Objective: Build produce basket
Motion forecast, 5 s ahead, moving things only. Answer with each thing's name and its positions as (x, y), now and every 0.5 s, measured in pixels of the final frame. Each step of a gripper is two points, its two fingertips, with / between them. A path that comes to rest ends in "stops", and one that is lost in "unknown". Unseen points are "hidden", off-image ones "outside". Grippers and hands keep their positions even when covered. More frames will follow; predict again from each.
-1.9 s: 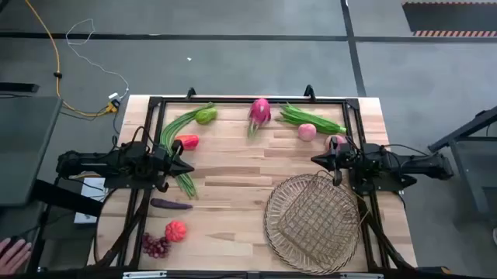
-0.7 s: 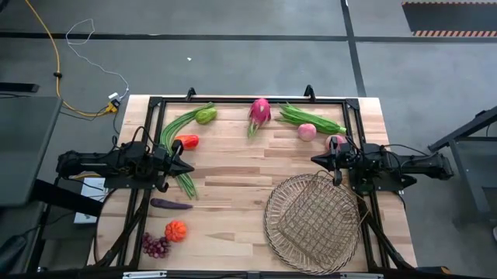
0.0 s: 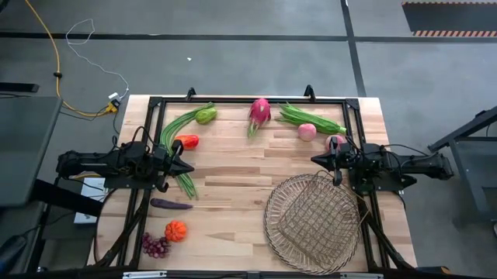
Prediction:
red-orange mango: (185, 143) (185, 143) (185, 143) (185, 143) (185, 143) (185, 143) (185, 143) (185, 143) (184, 143) (193, 135) (207, 123)
robot's left gripper: (194, 171)/(194, 171) (194, 171)/(194, 171) (195, 168)/(195, 168) (195, 162)/(195, 162) (194, 145)/(194, 148) (195, 137)/(200, 150) (186, 132)/(189, 148) (186, 132)/(186, 146) (184, 137)/(184, 151) (186, 138)/(187, 149) (205, 124)/(209, 134)

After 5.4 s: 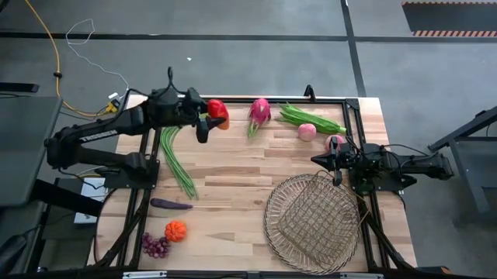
red-orange mango: (218, 114) (227, 127) (230, 139) (230, 140) (231, 138) (231, 140) (234, 140) (236, 140) (239, 140) (248, 140) (274, 153)
robot's left gripper: (222, 108)/(226, 118) (236, 131)/(237, 140) (236, 133)/(235, 144) (236, 132)/(235, 143) (236, 132)/(236, 144) (236, 134)/(236, 146) (238, 133)/(238, 145) (244, 132)/(244, 144) (244, 134)/(244, 145) (244, 135)/(243, 151) (226, 126)/(226, 144)
robot's right gripper: (311, 159)/(311, 159) (311, 159)/(311, 159) (334, 126)/(334, 126) (309, 122)/(309, 122) (266, 146)/(266, 144) (253, 155)/(258, 139) (238, 153)/(243, 135) (232, 158)/(236, 141) (233, 153)/(236, 143) (241, 153)/(244, 142) (273, 158)/(276, 147)

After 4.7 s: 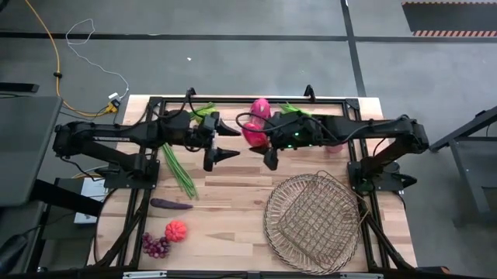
red-orange mango: (256, 138) (287, 162) (313, 196) (321, 209) (324, 207) stops
robot's left gripper: (240, 134)/(239, 152) (220, 126)/(220, 143) (214, 124)/(215, 140) (214, 124)/(215, 140) (213, 120)/(214, 136) stops
robot's right gripper: (252, 148)/(255, 136) (288, 175)/(292, 163) (321, 208)/(329, 197) (325, 219)/(333, 210) (325, 212)/(333, 203) (323, 211)/(331, 202) (322, 213)/(332, 201) (324, 212)/(336, 196) (305, 171)/(313, 158) (296, 152)/(293, 139) (300, 149)/(296, 132)

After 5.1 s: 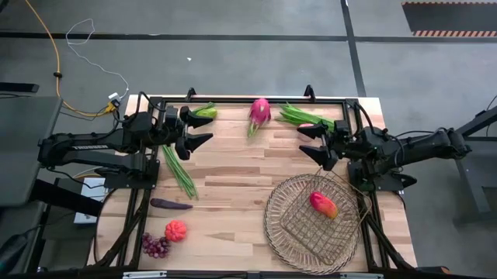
pink dragon fruit: (259, 115) (259, 115) (259, 115) (259, 115) (259, 115) (260, 116) (261, 116) (262, 115) (250, 107) (231, 120) (228, 132)
robot's left gripper: (213, 120)/(213, 134) (213, 120)/(213, 135) (227, 121)/(237, 129) (244, 120)/(257, 125) (251, 119)/(263, 124) (245, 121)/(258, 127) (245, 122)/(253, 127) (247, 129)/(247, 129) (242, 108)/(242, 108) (218, 139)/(218, 139) (216, 142)/(216, 142)

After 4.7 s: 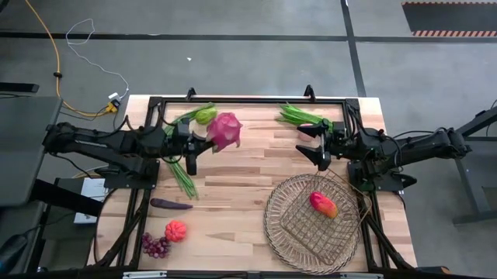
pink dragon fruit: (223, 131) (231, 133) (271, 160) (319, 189) (330, 200) (324, 204) (312, 218) (310, 222) (314, 212) stops
robot's left gripper: (216, 142)/(216, 142) (217, 142)/(217, 142) (258, 168)/(258, 168) (306, 194)/(306, 194) (309, 217)/(309, 217) (305, 216)/(306, 216) (304, 213)/(306, 217) (303, 209)/(306, 217) (297, 159)/(299, 168) (259, 126)/(262, 136) (217, 146)/(216, 156)
robot's right gripper: (296, 145)/(297, 128) (296, 145)/(297, 128) (321, 127)/(320, 108) (329, 124)/(327, 105) (329, 122)/(327, 104) (327, 121)/(327, 104) (327, 122)/(326, 104) (326, 122)/(326, 105) (328, 121)/(326, 105) (315, 130)/(316, 113) (305, 144)/(305, 126)

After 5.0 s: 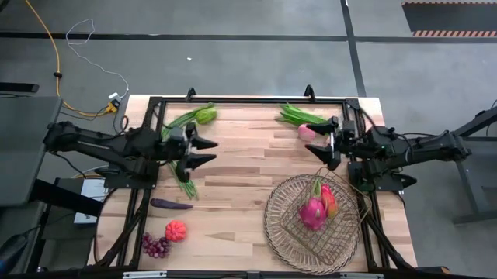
pink peach: (307, 132) (307, 132) (307, 132) (307, 132) (307, 132) (307, 132) (289, 126) (272, 127) (259, 153) (267, 159) (303, 188)
robot's right gripper: (305, 144)/(305, 126) (300, 149)/(301, 131) (306, 125)/(323, 119) (303, 133)/(320, 128) (298, 135)/(315, 130) (300, 137)/(314, 132) (286, 129)/(297, 120) (267, 141)/(269, 126) (257, 164)/(259, 147) (257, 165)/(259, 148) (297, 184)/(298, 168)

